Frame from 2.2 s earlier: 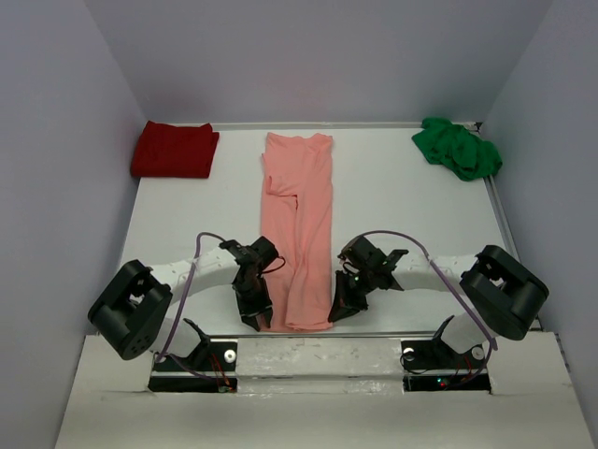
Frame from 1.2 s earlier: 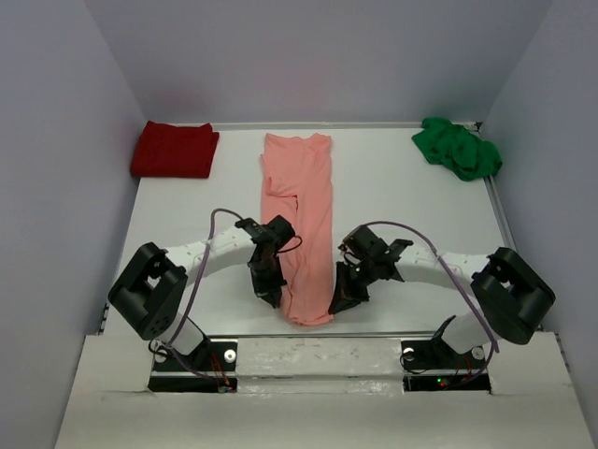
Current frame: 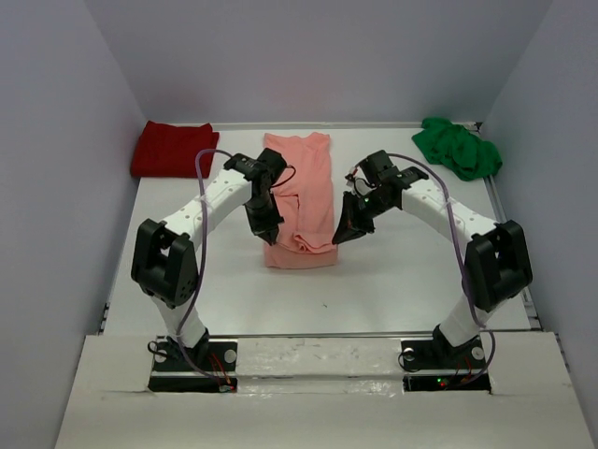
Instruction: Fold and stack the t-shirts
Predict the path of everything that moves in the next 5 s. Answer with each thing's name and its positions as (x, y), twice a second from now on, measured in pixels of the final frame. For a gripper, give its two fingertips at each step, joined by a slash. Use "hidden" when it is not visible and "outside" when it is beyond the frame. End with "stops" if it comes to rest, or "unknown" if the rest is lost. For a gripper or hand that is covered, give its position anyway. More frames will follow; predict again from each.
pink t-shirt: (298, 200) (298, 199) (298, 198) (298, 195) (297, 194) (296, 192) (294, 190) (293, 188) (293, 185) stops
left gripper: (275, 243)/(271, 245) (267, 233)/(263, 235) (268, 222)/(264, 224) (267, 216)/(264, 217) (266, 210)/(263, 211) (264, 205)/(261, 206) (263, 201)/(260, 203) (263, 199)/(259, 200) (264, 198)/(260, 200) (265, 186)/(255, 191) (264, 172)/(246, 181)
right gripper: (332, 242)/(335, 244) (331, 226)/(334, 228) (330, 214)/(333, 216) (330, 208)/(333, 210) (330, 206)/(333, 208) (327, 200)/(330, 202) (324, 198)/(327, 200) (322, 197)/(325, 199) (322, 199)/(326, 201) (323, 195)/(330, 198) (332, 195)/(341, 195)

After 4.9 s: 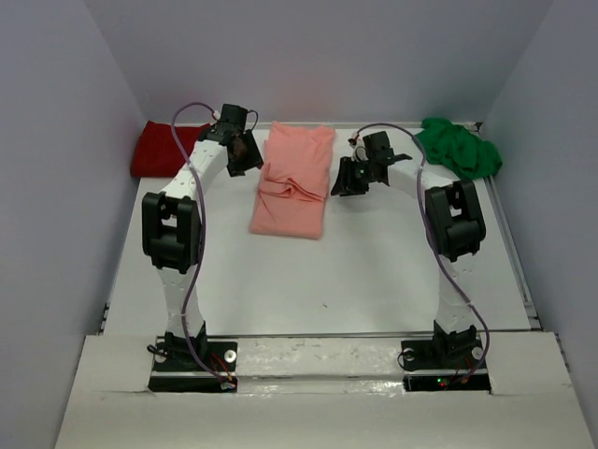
pink t-shirt: (293, 181) (293, 181) (293, 181) (293, 181) (292, 185) (289, 188) (286, 189) (285, 193) stops
left gripper: (263, 166)/(243, 175) (268, 189)/(253, 197) (279, 211)/(277, 213) (280, 216)/(277, 218) (280, 221)/(277, 223) (278, 228)/(275, 229) (278, 236)/(275, 238) (278, 240)/(275, 242) (268, 235)/(263, 239) (255, 236)/(247, 242) (246, 239)/(237, 246)
right gripper: (331, 195)/(340, 195) (335, 195)/(342, 195) (325, 191)/(327, 193) (301, 203)/(304, 205) (290, 208)/(293, 210) (285, 205)/(288, 208) (280, 188)/(283, 190) (291, 148)/(294, 151) (301, 176)/(308, 180) (312, 221)/(323, 228) (316, 243)/(328, 250)

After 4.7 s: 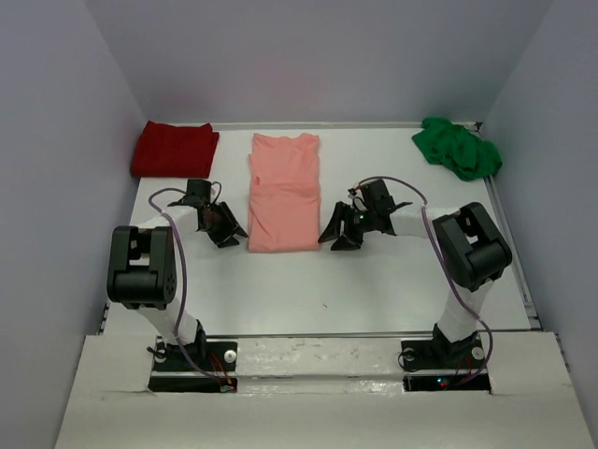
pink t-shirt: (285, 194) (285, 194) (285, 194) (285, 194) (285, 194) (285, 193) (285, 193) (294, 203) (309, 228) (320, 239) (324, 232)
left gripper: (249, 237)/(239, 243) (245, 241)/(235, 249) (241, 245)/(231, 254) (239, 246)/(230, 256) (247, 242)/(238, 252) (256, 241)/(250, 248) (260, 246)/(257, 249) (277, 258)/(274, 260) (292, 287)/(290, 289) (294, 294)/(291, 296) (294, 274)/(291, 276)
right gripper: (318, 242)/(331, 250) (315, 243)/(326, 249) (313, 244)/(321, 249) (312, 245)/(317, 249) (312, 247)/(316, 249) (312, 246)/(315, 248) (315, 244)/(318, 247) (330, 253)/(333, 256) (351, 281)/(354, 283) (360, 292)/(363, 294) (359, 279)/(362, 281)

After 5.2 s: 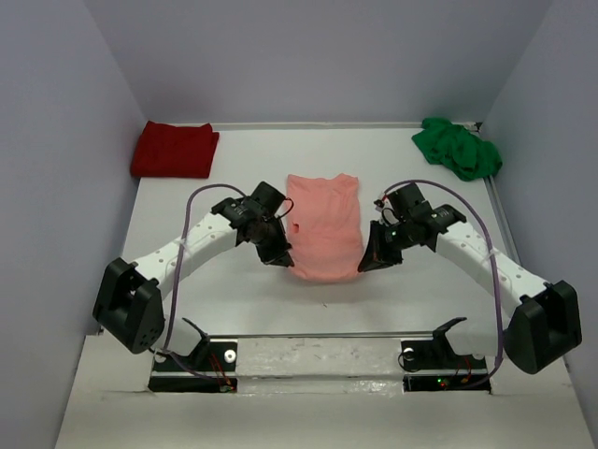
pink t-shirt: (323, 228) (321, 218) (319, 207) (318, 199) (320, 189) (323, 188) (330, 183) (330, 188) (331, 193) (325, 244) (327, 282)
left gripper: (294, 265)/(292, 267) (290, 234)/(288, 235) (287, 202)/(284, 204) (285, 179)/(282, 180) (285, 161)/(282, 163) (299, 158)/(296, 160) (317, 150)/(314, 152) (317, 169)/(314, 171) (318, 188)/(314, 191) (306, 242)/(303, 244) (300, 272)/(296, 274)
right gripper: (358, 270)/(361, 272) (351, 245)/(354, 247) (344, 221)/(347, 222) (342, 198)/(344, 200) (341, 180)/(344, 182) (349, 183)/(352, 185) (360, 183)/(362, 185) (356, 189)/(359, 191) (353, 195)/(356, 197) (351, 245)/(354, 247) (363, 278)/(366, 280)

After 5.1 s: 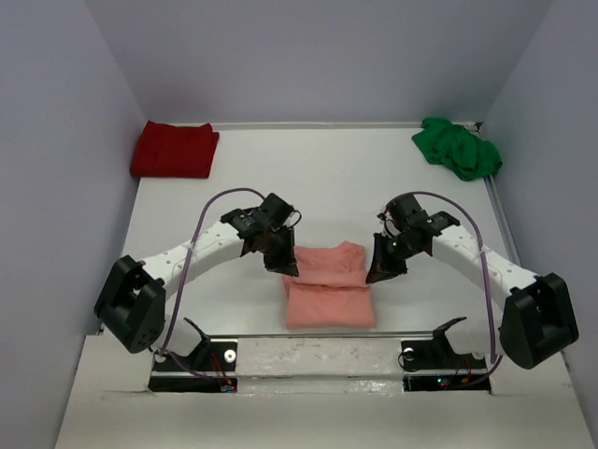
pink t-shirt: (328, 286) (327, 282) (324, 278) (323, 274) (322, 270) stops
left gripper: (299, 275)/(295, 277) (295, 256)/(292, 258) (290, 245)/(286, 247) (287, 232)/(284, 233) (284, 218)/(281, 220) (305, 231)/(302, 232) (319, 236)/(315, 237) (314, 257)/(311, 258) (317, 275)/(314, 277) (317, 300)/(314, 301) (321, 305)/(318, 307)
right gripper: (365, 282)/(368, 283) (363, 260)/(365, 262) (358, 248)/(361, 250) (356, 242)/(359, 243) (355, 235)/(358, 237) (348, 238)/(350, 240) (337, 241)/(340, 243) (329, 247)/(331, 249) (332, 262)/(335, 264) (330, 264)/(332, 266) (324, 255)/(327, 257)

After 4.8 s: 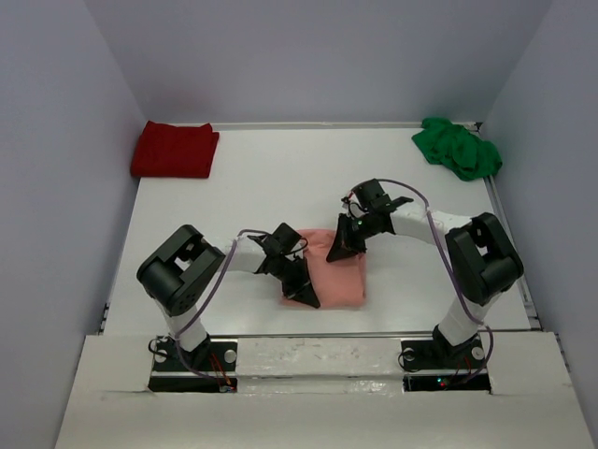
pink t-shirt: (324, 268) (328, 266) (331, 261) (335, 251) (336, 247) (336, 247) (336, 247) (337, 247) (340, 246) (331, 222) (296, 184)
left gripper: (320, 306)/(317, 308) (324, 303)/(321, 305) (326, 297)/(323, 300) (329, 276)/(327, 277) (305, 224)/(300, 226) (294, 229)/(281, 233) (302, 236)/(287, 241) (314, 241)/(298, 243) (316, 242)/(307, 242) (308, 217)/(305, 218) (273, 183)/(270, 184)
right gripper: (326, 260)/(329, 262) (321, 245)/(324, 247) (326, 219)/(330, 221) (342, 186)/(355, 190) (356, 221)/(379, 232) (361, 236)/(385, 249) stops

